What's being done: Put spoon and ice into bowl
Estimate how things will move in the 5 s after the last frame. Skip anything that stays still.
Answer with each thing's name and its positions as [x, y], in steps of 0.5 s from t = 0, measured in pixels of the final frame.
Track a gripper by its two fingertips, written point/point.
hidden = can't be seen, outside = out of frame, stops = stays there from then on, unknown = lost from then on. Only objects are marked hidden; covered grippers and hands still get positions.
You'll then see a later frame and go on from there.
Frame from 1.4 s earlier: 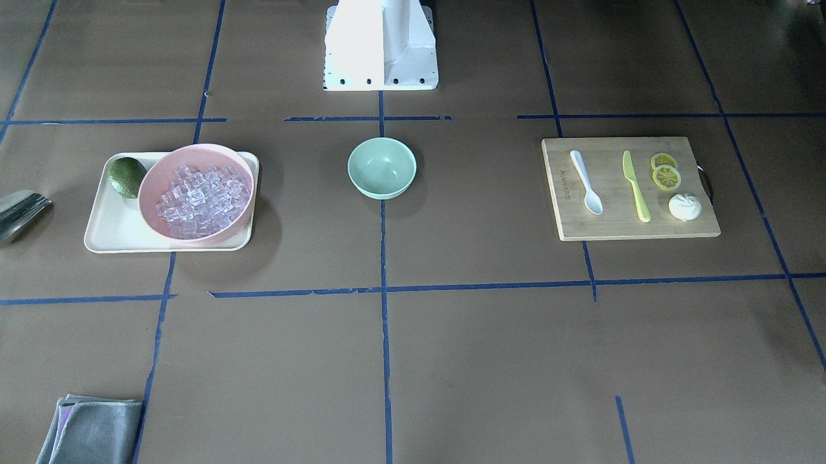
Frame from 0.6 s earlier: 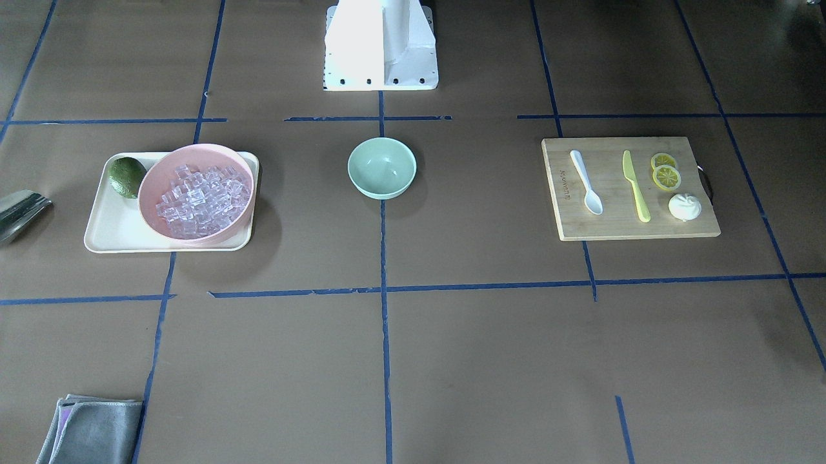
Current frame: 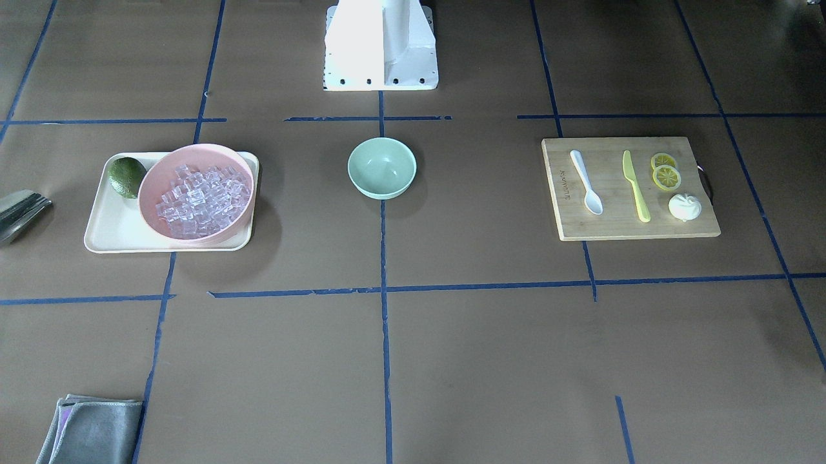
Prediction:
white plastic spoon: [587, 184] [587, 184] [587, 184] [587, 184] [587, 184] [587, 184] [587, 184] [587, 184] [588, 184] [584, 176] [523, 163]
robot's left gripper: outside outside [786, 171]/[739, 172] [694, 176]/[652, 185] [635, 188]/[598, 197] [609, 183]/[575, 191] [601, 182]/[571, 188] [598, 183]/[573, 188] [593, 185]/[581, 187] [585, 178]/[579, 179] [555, 160]/[549, 161]

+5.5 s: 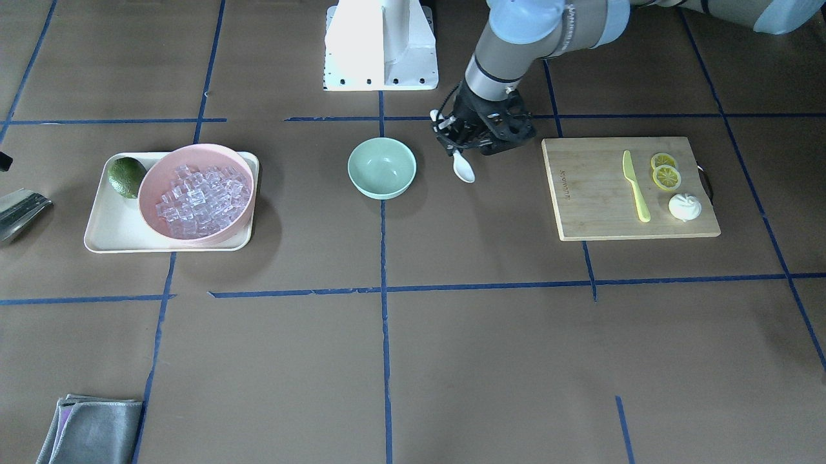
white plastic spoon: [453, 148] [411, 151] [370, 153] [375, 157] stops
robot's left gripper: [458, 150]/[452, 152] [390, 137]/[384, 139] [372, 151]/[365, 153] [400, 142]/[375, 150] [446, 129]/[404, 140] [527, 119]/[482, 127] [579, 110]/[532, 118] [591, 104]/[543, 111] stops
robot's right gripper: [6, 166]/outside [48, 167]/[0, 171] [71, 167]/[22, 170] [87, 169]/[38, 172] [136, 178]/[86, 180] [198, 186]/[148, 188] [226, 184]/[178, 190] [221, 187]/[172, 197] [216, 192]/[172, 200] [215, 193]/[180, 200] [217, 193]/[181, 199]

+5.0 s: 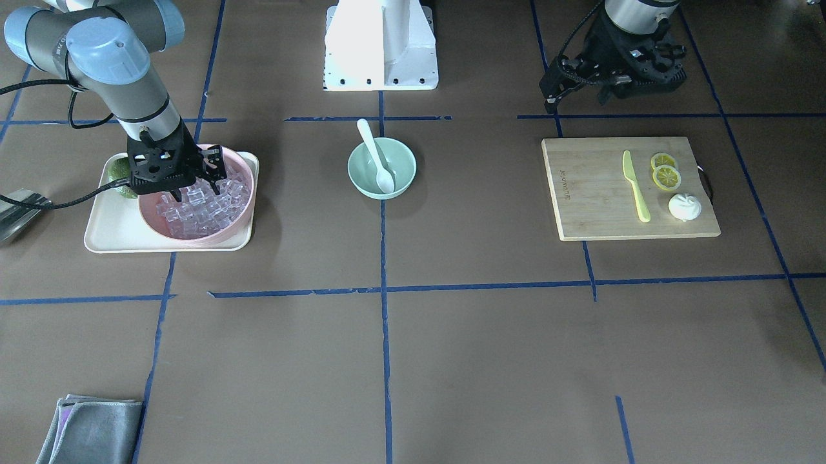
clear ice cube: [195, 197] [194, 197] [194, 196] [200, 176] [261, 167] [312, 161] [356, 156] [384, 162] [393, 179] stops
robot's left gripper: [597, 103]/[549, 110] [597, 104]/[549, 111] [598, 104]/[549, 112] [602, 105]/[553, 112] [669, 119]/[617, 120] [709, 139]/[656, 142] [736, 156]/[681, 164] [767, 164]/[711, 173] [818, 165]/[761, 171] outside/[816, 152] outside/[821, 135]
robot's right gripper: [217, 193]/[181, 199] [214, 194]/[180, 200] [203, 197]/[188, 200] [207, 178]/[191, 181] [268, 168]/[254, 170] [340, 165]/[326, 167] [384, 160]/[370, 162] [391, 157]/[368, 160] [395, 152]/[347, 158] [333, 152]/[281, 160] [190, 172]/[130, 185]

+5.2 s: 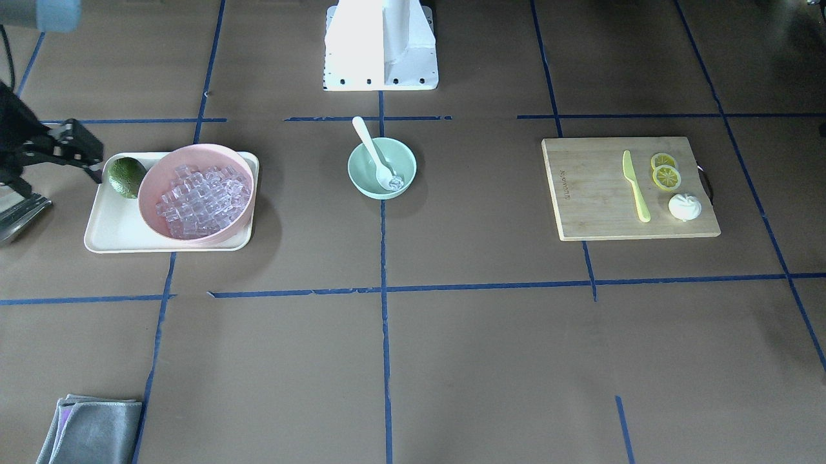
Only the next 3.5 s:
robot's left gripper: outside/[823, 134] outside outside outside outside outside outside outside
robot's right gripper: [97, 180]/[32, 193] outside outside outside outside outside stops

